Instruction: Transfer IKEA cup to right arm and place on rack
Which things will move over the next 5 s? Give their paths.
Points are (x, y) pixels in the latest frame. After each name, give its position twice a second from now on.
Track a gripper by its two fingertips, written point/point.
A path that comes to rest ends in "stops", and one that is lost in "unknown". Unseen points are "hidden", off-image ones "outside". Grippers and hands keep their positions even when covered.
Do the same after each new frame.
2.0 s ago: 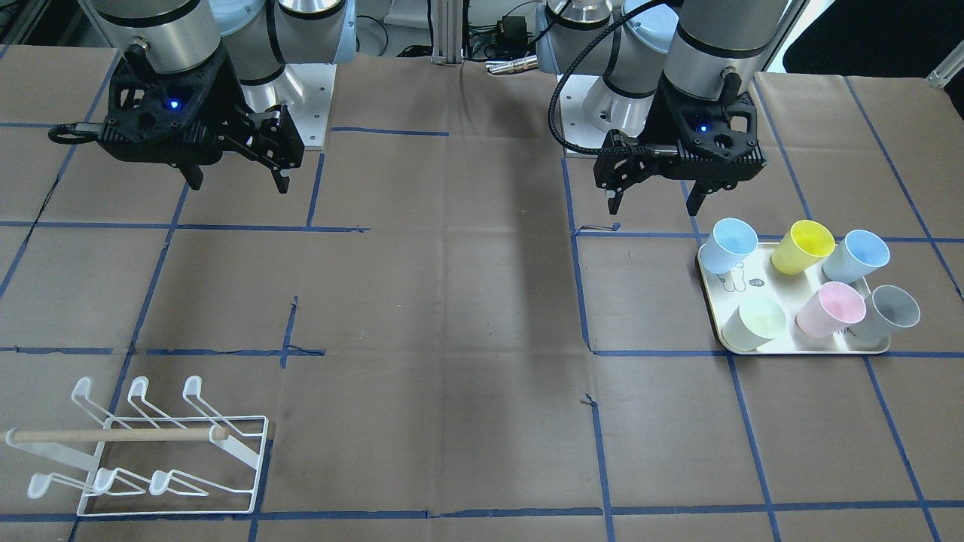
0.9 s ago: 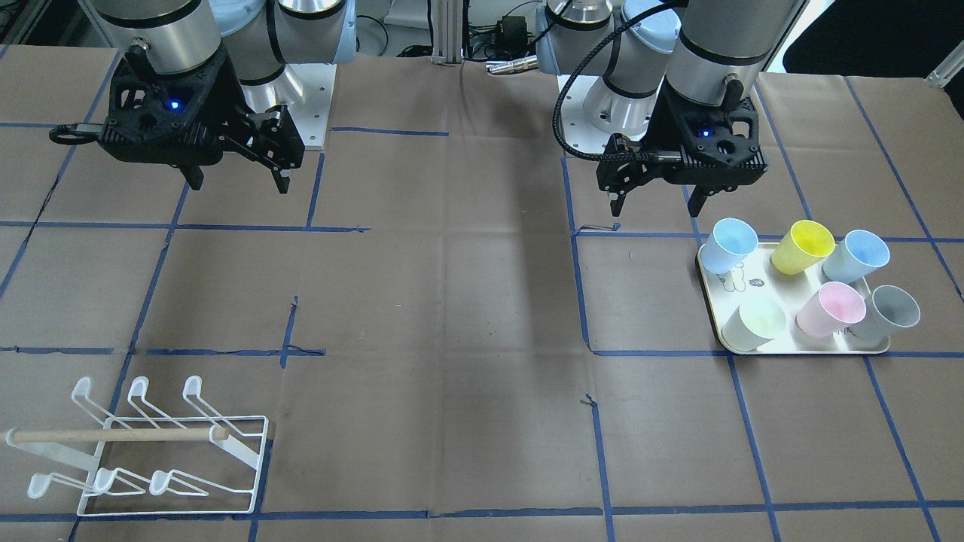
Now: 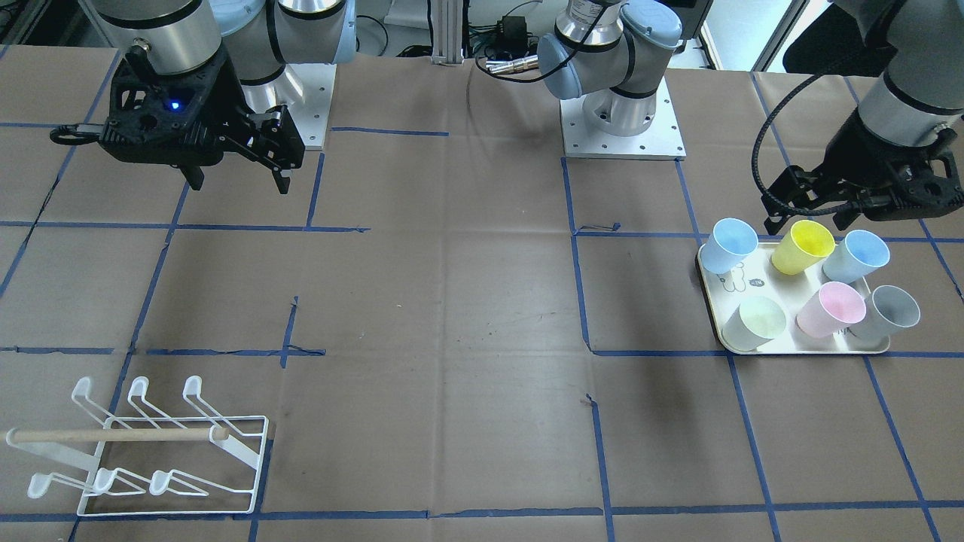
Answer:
white cup: (755, 322) (755, 322) (755, 322) (755, 322) (755, 322) (755, 322) (756, 320) (767, 313) (809, 303) (803, 314) (777, 335)
robot's left gripper: (832, 225)/(769, 230) (837, 235)/(776, 239) (810, 277)/(749, 278) (789, 310)/(734, 310) (765, 316)/(713, 317) (756, 313)/(707, 314) (748, 317)/(718, 317) (747, 317)/(745, 317) (783, 301)/(780, 301) (814, 266)/(811, 266) (787, 287)/(785, 287)
robot's right gripper: (284, 190)/(206, 187) (284, 190)/(206, 187) (284, 190)/(206, 187) (285, 191)/(207, 187) (285, 191)/(207, 188) (285, 191)/(207, 188) (285, 191)/(208, 188) (285, 191)/(207, 188) (290, 201)/(212, 199) (354, 270)/(280, 285) (407, 300)/(362, 309)

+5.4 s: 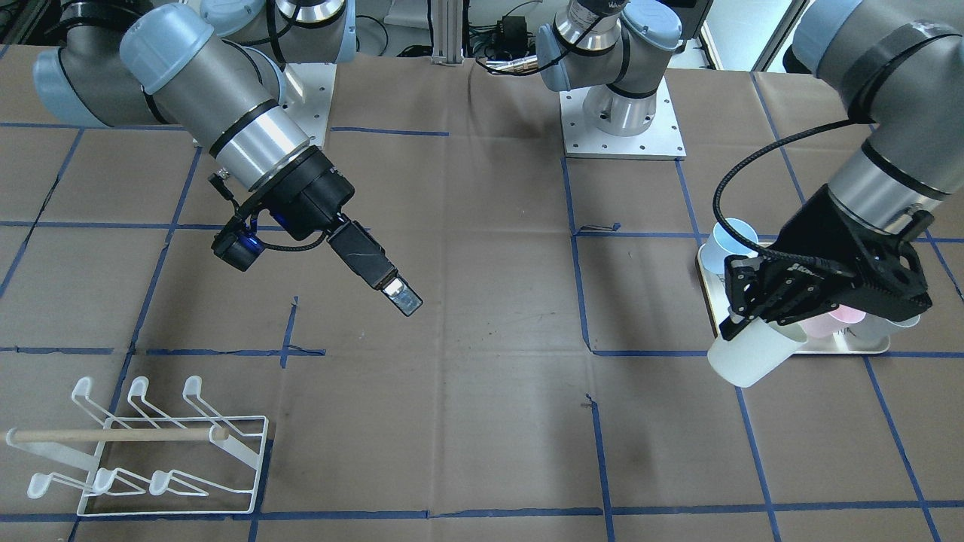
white cup: (755, 352) (670, 344) (586, 336) (544, 333) (520, 330) (498, 328) (493, 327) stops
robot's left gripper: (726, 335)/(723, 335) (615, 346)/(613, 345) (552, 320)/(550, 318) (517, 327)/(515, 325) (486, 314)/(484, 312) (476, 309)/(474, 307) (469, 307)/(467, 305) stops
robot's right gripper: (415, 310)/(403, 293) (423, 315)/(419, 303) (430, 307)/(433, 288) (423, 285)/(428, 287) (422, 290)/(427, 302) (424, 325)/(429, 327) (435, 344)/(442, 342) (451, 343)/(457, 341) (463, 352)/(467, 347) (475, 348)/(476, 344) (479, 347)/(480, 344)

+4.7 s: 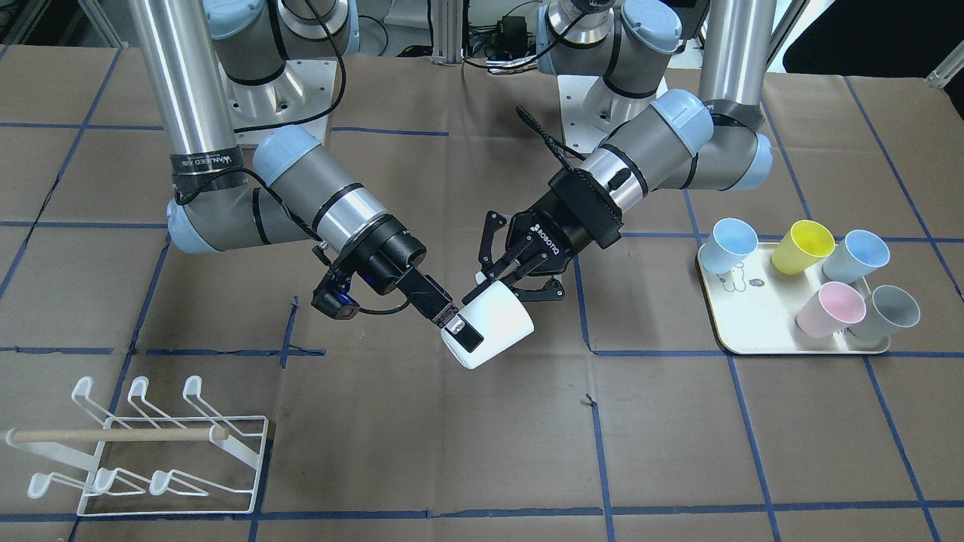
white cup: (488, 327) (490, 324) (491, 321) (491, 320) (480, 328) (418, 369) (334, 411) (196, 458) (160, 474) (141, 485) (142, 486)
robot's left gripper: (465, 307)/(464, 305) (466, 307)/(464, 305) (466, 306)/(464, 303) (483, 315)/(456, 284) (560, 335)/(504, 279) (665, 367)/(603, 321) (726, 416)/(664, 392) (705, 381)/(634, 380) (719, 267)/(644, 271) (712, 227)/(639, 230) (743, 214)/(677, 217)
robot's right gripper: (477, 347)/(478, 343) (482, 348)/(482, 345) (487, 346)/(487, 344) (489, 344)/(488, 342) (475, 353)/(475, 352) (409, 390)/(392, 408) (317, 431)/(271, 458) (209, 464)/(142, 487) (170, 485)/(102, 505) (157, 493)/(90, 511) (166, 495)/(102, 513)

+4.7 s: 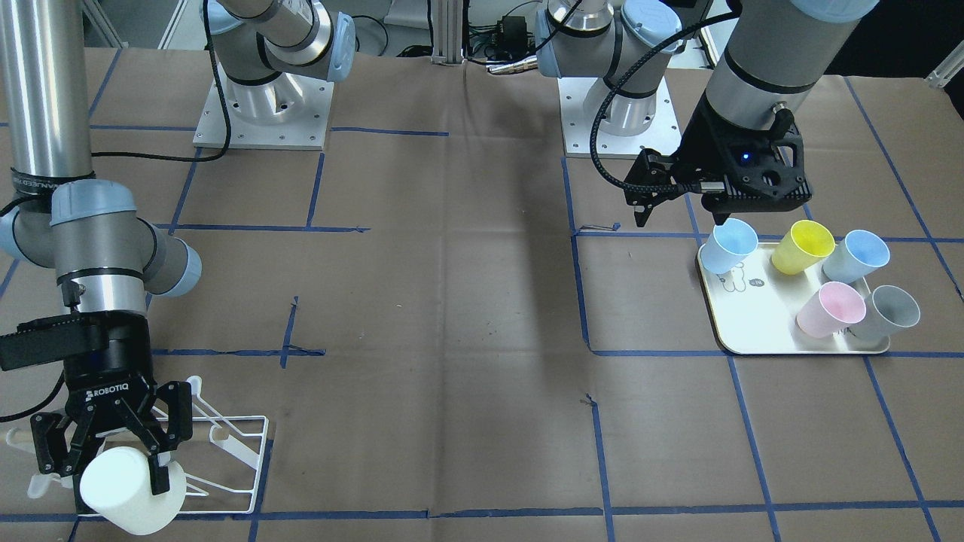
white cup: (133, 489) (149, 484) (166, 486) (175, 492) stops
light blue cup: (729, 245) (729, 245) (729, 245) (729, 245) (729, 245) (729, 245) (728, 247) (728, 248) (729, 246) (749, 240) (776, 232)
robot's left gripper: (714, 220)/(643, 222) (769, 203)/(707, 207) (779, 184)/(724, 186) (784, 188)/(731, 189) (764, 228)/(716, 230) (740, 236)/(694, 236) (729, 236)/(685, 236) (724, 239)/(691, 240) (710, 240)/(708, 240) (723, 234)/(721, 234) (766, 218)/(764, 218)
robot's right gripper: (157, 495)/(90, 512) (174, 491)/(112, 508) (181, 484)/(112, 504) (186, 476)/(104, 501) (185, 469)/(100, 497) (245, 438)/(177, 472) (302, 422)/(268, 449) (324, 415)/(308, 436) (380, 395)/(380, 407) (395, 389)/(396, 399) (398, 388)/(399, 399)

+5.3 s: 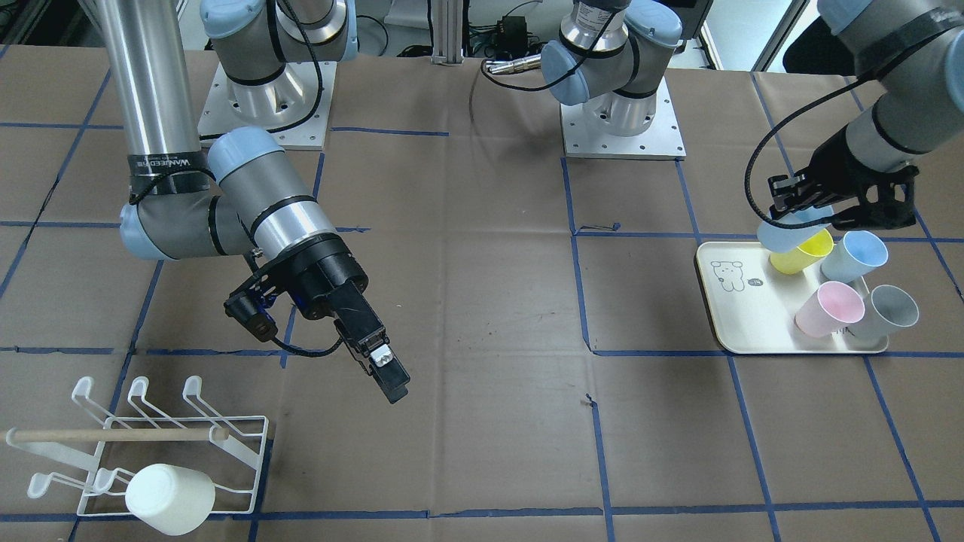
light blue cup: (792, 227) (800, 296) (783, 356) (701, 393) (622, 416) (547, 401) (516, 399) (496, 398) stops
robot's left gripper: (795, 208)/(793, 208) (811, 248)/(809, 248) (763, 339)/(760, 338) (691, 379)/(688, 378) (592, 380)/(589, 378) (524, 367)/(522, 364) (494, 365)/(492, 363) (482, 366)/(480, 364) stops
robot's right gripper: (402, 386)/(402, 397) (402, 385)/(402, 397) (412, 380)/(410, 393) (410, 365)/(409, 386) (409, 353)/(409, 381) (414, 365)/(416, 384) (416, 379)/(424, 385) (437, 394)/(442, 394) (455, 405)/(457, 400) (462, 413)/(466, 406) (490, 423)/(490, 415)

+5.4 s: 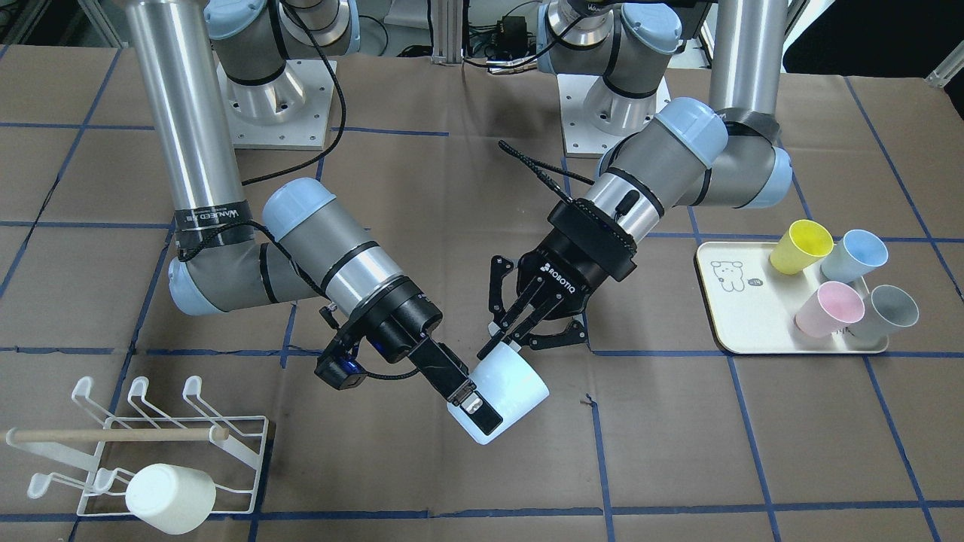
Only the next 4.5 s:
light blue cup: (499, 394) (500, 393) (500, 391) (500, 389) (428, 406) (302, 437) (176, 468) (108, 481) (63, 485) (18, 490)
robot's left gripper: (483, 362)/(481, 360) (483, 362)/(480, 360) (505, 377)/(481, 357) (542, 377)/(478, 326) (641, 346)/(568, 301) (718, 338)/(647, 308) (739, 321)/(670, 311) (717, 247)/(646, 250) (707, 216)/(635, 221) (703, 222)/(631, 226)
robot's right gripper: (494, 428)/(494, 418) (499, 431)/(498, 424) (500, 430)/(499, 424) (501, 429)/(499, 424) (481, 436)/(482, 431) (356, 477)/(360, 481) (193, 500)/(167, 524) (2, 519)/outside outside (4, 507)/outside

